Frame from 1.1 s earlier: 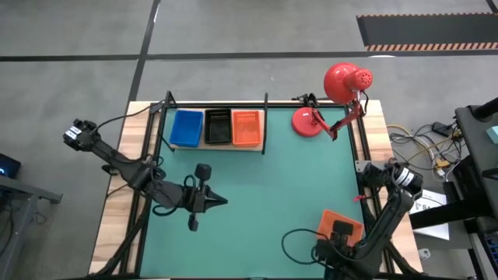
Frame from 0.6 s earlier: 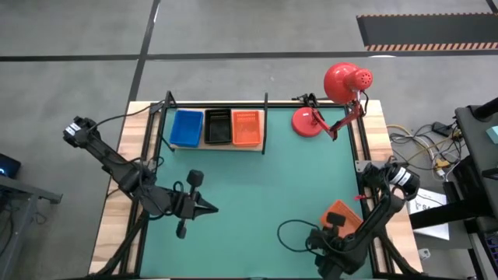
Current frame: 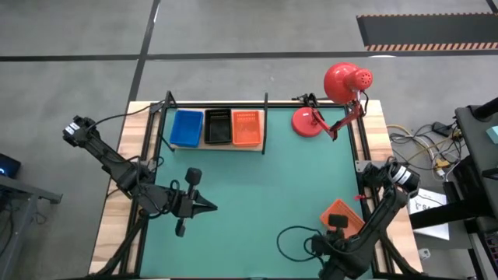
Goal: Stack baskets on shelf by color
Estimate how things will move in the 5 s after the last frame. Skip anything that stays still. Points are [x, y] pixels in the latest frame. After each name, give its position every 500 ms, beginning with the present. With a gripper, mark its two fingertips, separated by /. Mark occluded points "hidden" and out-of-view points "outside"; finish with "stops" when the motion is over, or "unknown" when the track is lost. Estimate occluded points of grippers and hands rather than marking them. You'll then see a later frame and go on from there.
orange plastic basket: [343, 221] [344, 222] [343, 221] [329, 212] [297, 182] [261, 145] [249, 118] [249, 118] [247, 125] [246, 128] [246, 129]
robot's left gripper: [217, 208]/[217, 208] [217, 208]/[217, 208] [218, 206]/[218, 206] [218, 203]/[218, 203] [211, 190]/[211, 190] [196, 169]/[196, 169] [188, 162]/[188, 162] [181, 157]/[181, 157] [181, 157]/[181, 157] [181, 157]/[181, 157] [175, 159]/[175, 159]
robot's right gripper: [327, 242]/[327, 240] [356, 252]/[353, 242] [353, 249]/[350, 242] [327, 237]/[327, 237] [289, 215]/[289, 215] [249, 170]/[249, 170] [231, 136]/[231, 136] [237, 133]/[237, 133] [236, 138]/[236, 137] [231, 135]/[232, 129] [208, 141]/[208, 140]

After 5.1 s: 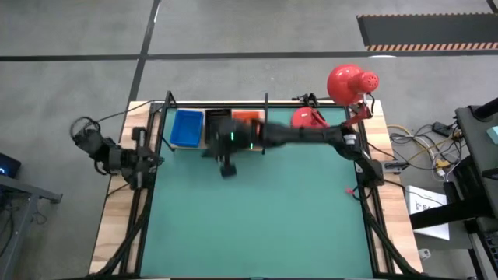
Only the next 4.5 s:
robot's left gripper: [169, 164]/[169, 164] [184, 162]/[184, 162] [187, 165]/[187, 165] [189, 167]/[189, 167] stops
robot's right gripper: [203, 151]/[203, 151] [264, 203]/[264, 203] [310, 167]/[310, 167] [324, 147]/[324, 146] [315, 165]/[315, 165] [313, 172]/[313, 172] stops

